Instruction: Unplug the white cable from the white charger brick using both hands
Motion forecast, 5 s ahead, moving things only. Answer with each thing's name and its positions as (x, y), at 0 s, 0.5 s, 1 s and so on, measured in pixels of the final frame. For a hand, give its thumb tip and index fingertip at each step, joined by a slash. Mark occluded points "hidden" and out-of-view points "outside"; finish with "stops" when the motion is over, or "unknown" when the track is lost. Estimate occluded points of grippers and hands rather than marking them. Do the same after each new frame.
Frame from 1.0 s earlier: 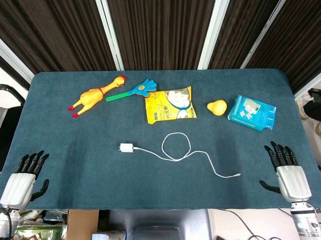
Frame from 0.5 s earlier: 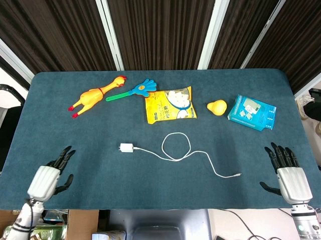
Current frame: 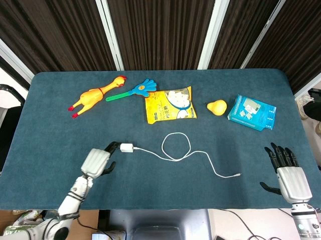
white charger brick: (126, 148) (126, 148) (127, 149) (131, 150) (134, 158) stops
left robot hand: (115, 162)/(121, 144) (127, 154)/(133, 137) (126, 153)/(129, 143) (130, 154)/(132, 145) (132, 162)/(135, 152) stops
right robot hand: (260, 182)/(265, 148) (262, 184)/(267, 148) (260, 184)/(264, 149) (240, 181)/(241, 148) (188, 165)/(186, 145) (159, 160)/(158, 147) (148, 159)/(148, 151) (144, 158)/(146, 152) (143, 158)/(145, 154) (142, 158)/(144, 154) (144, 156)/(147, 152)

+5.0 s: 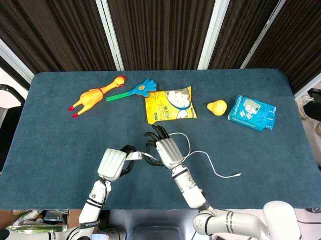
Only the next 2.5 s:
white charger brick: (134, 156) (125, 151) (118, 155) (115, 157) stops
white cable: (187, 155) (191, 154) (198, 154) (201, 155) stops
left robot hand: (133, 160)/(135, 151) (123, 156)/(125, 146) (116, 160)/(119, 150) (112, 161)/(116, 149) (91, 167)/(95, 148) (63, 177)/(65, 151)
right robot hand: (144, 156)/(147, 152) (160, 151)/(164, 147) (179, 151)/(178, 139) (190, 151)/(189, 127) (224, 168)/(226, 136) (261, 186)/(268, 151)

